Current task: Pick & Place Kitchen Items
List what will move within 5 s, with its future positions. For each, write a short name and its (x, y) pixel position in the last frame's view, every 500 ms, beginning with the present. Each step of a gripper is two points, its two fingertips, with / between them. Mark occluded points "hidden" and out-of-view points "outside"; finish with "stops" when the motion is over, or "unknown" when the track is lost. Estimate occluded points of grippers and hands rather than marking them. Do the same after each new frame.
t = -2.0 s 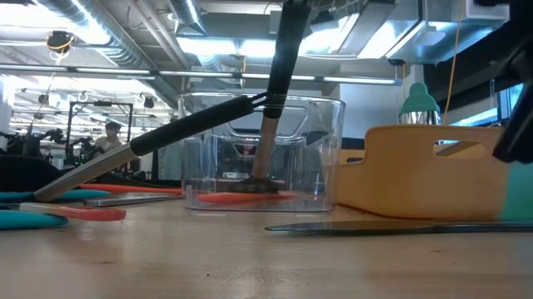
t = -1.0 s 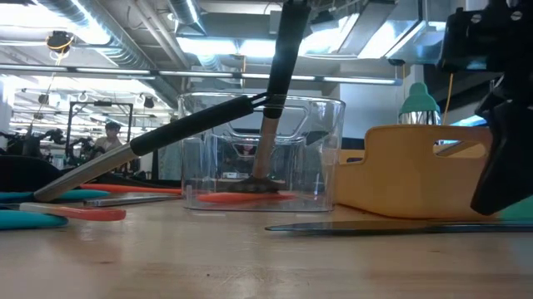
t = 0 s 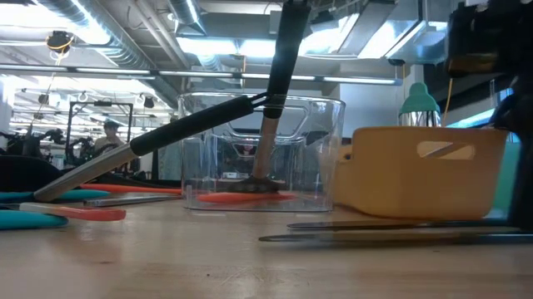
shiny steel table knife: (413, 238) (421, 245) (431, 245) (437, 245) (437, 245) (437, 245) (437, 245) (437, 245) (437, 245) (437, 245) (432, 248)
black-handled masher: (274, 104) (274, 104) (274, 104) (274, 104) (274, 104) (278, 105) (292, 109) stops
left gripper: outside outside outside outside outside outside (495, 41)/(446, 59) (478, 45)/(431, 63) (487, 100)/(439, 110) (499, 115)/(442, 126) (503, 113)/(443, 124)
right gripper: (516, 226)/(531, 229) (531, 224)/(531, 229) (524, 203)/(531, 207) (518, 190)/(531, 194) outside outside outside outside outside (523, 201)/(531, 205) (523, 235)/(531, 238)

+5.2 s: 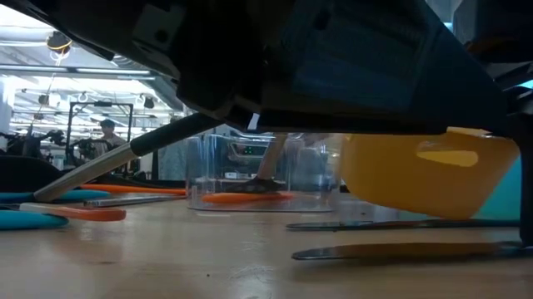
shiny steel table knife: (429, 251) (429, 257) (429, 257) (429, 257) (429, 257) (429, 257) (429, 257) (429, 257) (429, 257) (435, 267) (445, 283)
yellow plastic basket: (427, 164) (427, 160) (418, 171) stops
left gripper: (504, 114)/(443, 123) (485, 68)/(431, 86) (486, 66)/(431, 86) (488, 65)/(431, 85) (496, 50)/(441, 75) (500, 17)/(437, 48) outside outside outside outside outside
right gripper: (528, 243)/(531, 245) (531, 249)/(531, 251) (531, 183)/(531, 187) (483, 120)/(531, 120) outside outside (531, 212)/(531, 216) (531, 244)/(531, 249) (531, 242)/(531, 246) (531, 255)/(531, 260) (531, 240)/(531, 244)

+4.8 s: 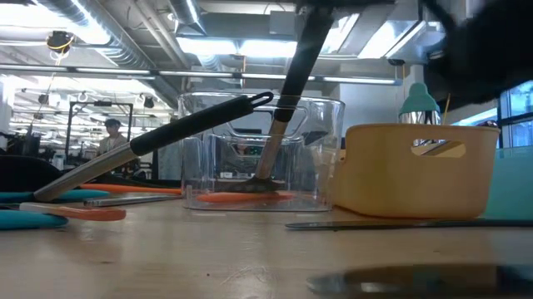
shiny steel table knife: (441, 280) (450, 287) stops
yellow plastic basket: (418, 171) (418, 171) (418, 171) (397, 172) stops
black-handled masher: (286, 106) (286, 106) (286, 106) (284, 106) (259, 104) (262, 107) (264, 111) (264, 112) (264, 112) (271, 113) (274, 114)
black-handled ladle: (129, 150) (129, 150) (129, 150) (129, 150) (129, 150) (132, 153) (136, 156) stops
left gripper: outside outside outside outside (321, 48)/(300, 37) (267, 183)/(253, 176) (216, 230)/(204, 223) (275, 124)/(258, 114) outside (379, 0)/(350, 0) (409, 4)/(375, 10)
right gripper: (531, 262)/(531, 266) (531, 208)/(531, 212) (490, 189)/(500, 188) (415, 175)/(423, 174) (406, 110)/(418, 108) outside outside outside outside outside outside

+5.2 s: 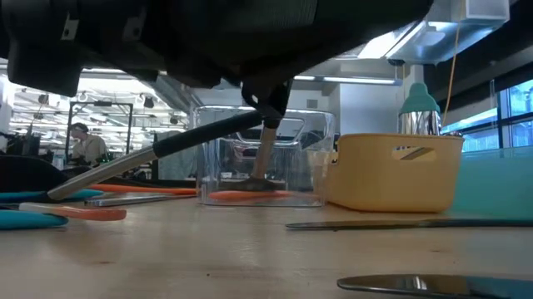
shiny steel table knife: (450, 287) (441, 287) (421, 276) (400, 265) (391, 261) (391, 261) (391, 261) (391, 261) (371, 268) (359, 272) (373, 265)
left gripper: (429, 7)/(391, 17) (426, 15)/(391, 23) (424, 25)/(391, 33) (422, 36)/(391, 42) (413, 31)/(383, 36) (402, 17)/(370, 20) (390, 3)/(357, 3) (373, 0)/(343, 0) (384, 0)/(352, 6) (388, 0)/(357, 4) (378, 57)/(354, 56)

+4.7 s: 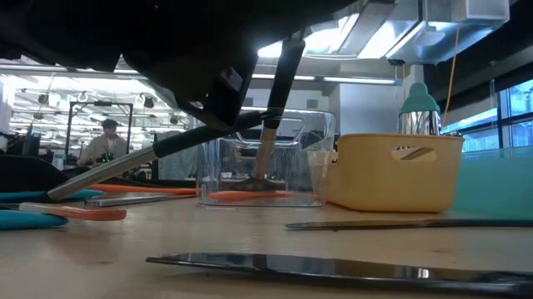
shiny steel table knife: (360, 272) (382, 260) (392, 254) (397, 255) (402, 254) (406, 253) (421, 227) (432, 197) (416, 194) (406, 202) (394, 205)
left gripper: (383, 0)/(354, 0) (374, 95)/(354, 94) (376, 120)/(359, 121) (360, 157)/(355, 141) (346, 201)/(352, 170) (346, 224)/(355, 191) (347, 220)/(356, 186) (348, 215)/(355, 182) (338, 232)/(331, 201) (330, 250)/(312, 221) (317, 256)/(301, 224)

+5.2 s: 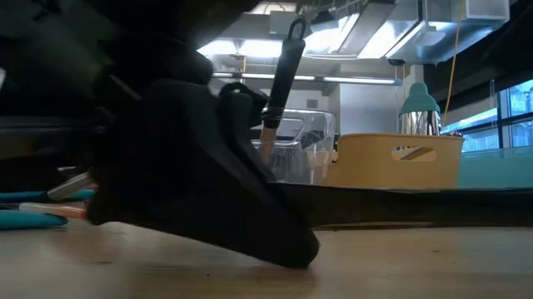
shiny steel table knife: (387, 207) (366, 182) (358, 171) (363, 115) (366, 71) hidden (271, 3) (293, 12) (393, 32) (426, 64) (390, 94)
left gripper: (310, 257)/(296, 224) (283, 244)/(271, 212) (287, 237)/(273, 204) outside outside outside outside outside outside outside outside
right gripper: outside (462, 179)/(531, 199) (483, 237)/(529, 253) (504, 202)/(531, 214) (521, 174)/(531, 183) outside outside outside (479, 13)/(493, 13) (468, 57)/(481, 57) (412, 92)/(422, 92)

